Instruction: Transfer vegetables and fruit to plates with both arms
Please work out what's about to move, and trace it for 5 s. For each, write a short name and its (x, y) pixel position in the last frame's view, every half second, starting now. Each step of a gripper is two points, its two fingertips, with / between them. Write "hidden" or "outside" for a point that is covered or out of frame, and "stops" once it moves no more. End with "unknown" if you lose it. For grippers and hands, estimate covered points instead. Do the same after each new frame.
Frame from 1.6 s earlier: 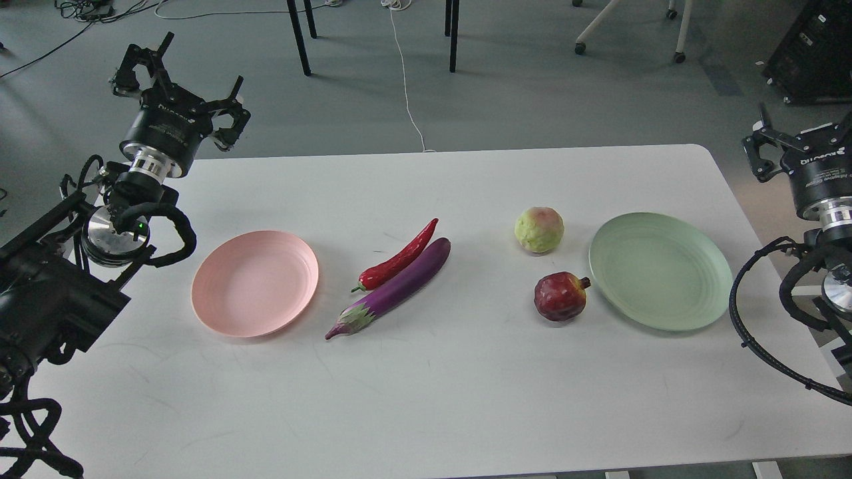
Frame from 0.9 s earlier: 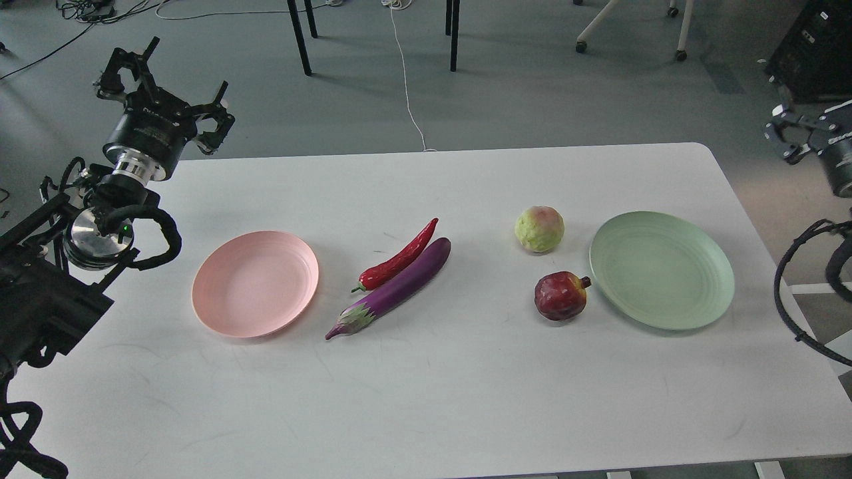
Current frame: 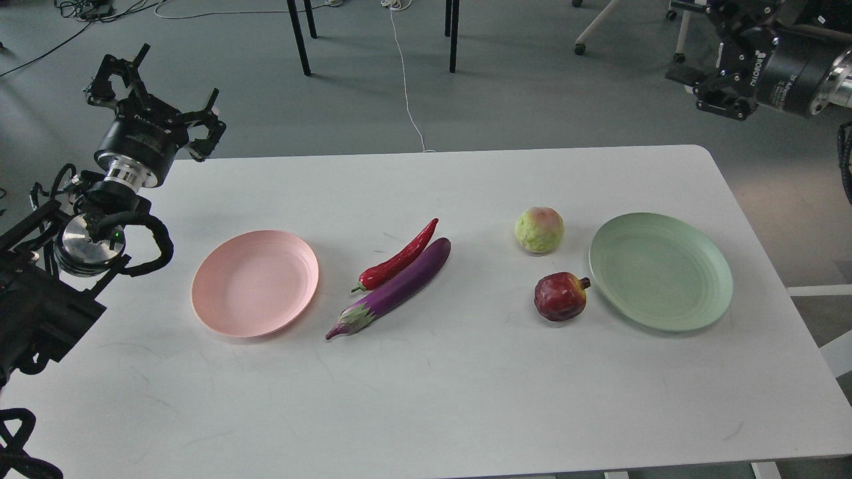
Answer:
dark red pomegranate: (560, 297) (560, 297) (560, 297) (560, 295) (565, 274) (661, 257) (691, 275) (703, 283) stops
robot's left gripper: (144, 50)/(209, 88) (142, 50)/(207, 88) (140, 63)/(204, 100) (136, 64)/(201, 101) (127, 65)/(192, 101) (121, 59)/(187, 97) (121, 60)/(188, 97) (121, 60)/(187, 97) (121, 59)/(187, 97) (115, 64)/(181, 100) (112, 65)/(179, 101)
robot's right gripper: (650, 16)/(653, 78) (510, 215)/(554, 218) (535, 282)/(573, 261) (544, 302)/(580, 281) (546, 280)/(572, 265) (648, 260)/(684, 252) (666, 269)/(713, 262) (599, 193)/(644, 182) (524, 226)/(564, 205) (529, 234)/(568, 210) (537, 234)/(563, 221)

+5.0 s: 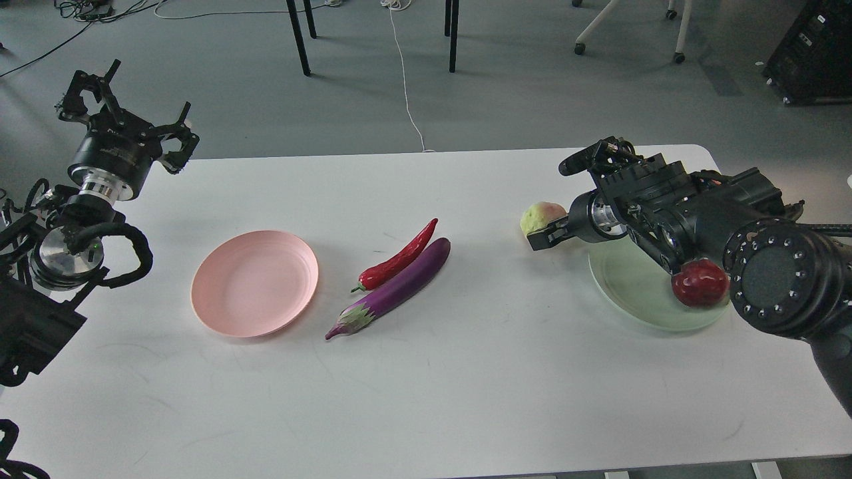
green and pink peach: (545, 224) (615, 227) (659, 232) (647, 237) stops
purple eggplant: (394, 289) (394, 289) (394, 289) (394, 289) (394, 289) (394, 289) (394, 289) (394, 288) (394, 288) (347, 273) (256, 257)
robot's left gripper: (112, 65)/(179, 101) (97, 60)/(165, 97) (98, 61)/(166, 98) (94, 56)/(162, 95) (129, 17)/(178, 78) (302, 116)/(283, 146) (417, 248)/(382, 218) (411, 300)/(394, 279) (401, 297)/(389, 284) (386, 272)/(378, 263) (238, 277)/(223, 269)
robot's right gripper: (537, 233)/(563, 221) (614, 198)/(641, 187) (654, 244)/(696, 233) (634, 230)/(679, 217) (601, 22)/(634, 46) outside outside/(812, 78) outside/(830, 163) outside/(815, 178) outside/(812, 184) outside/(806, 185)

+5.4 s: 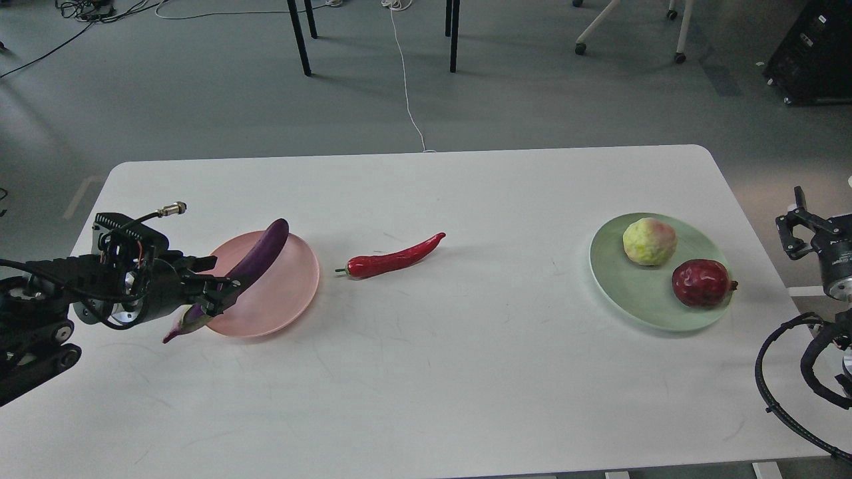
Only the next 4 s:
red chili pepper: (391, 259) (391, 259) (391, 259) (379, 266) (374, 257) (282, 254) (276, 289) stops
robot's left gripper: (247, 282)/(210, 263) (314, 201)/(276, 180) (394, 257)/(365, 230) (390, 278)/(376, 264) (385, 269)/(378, 262) (266, 265)/(256, 254) (271, 289)/(241, 259) (299, 203)/(258, 201) (274, 55)/(281, 109)
robot's right gripper: outside/(806, 185) outside/(804, 185) outside/(806, 188) outside/(803, 187) outside/(804, 184) outside/(804, 179) outside/(805, 174) outside/(814, 169) outside/(812, 126)

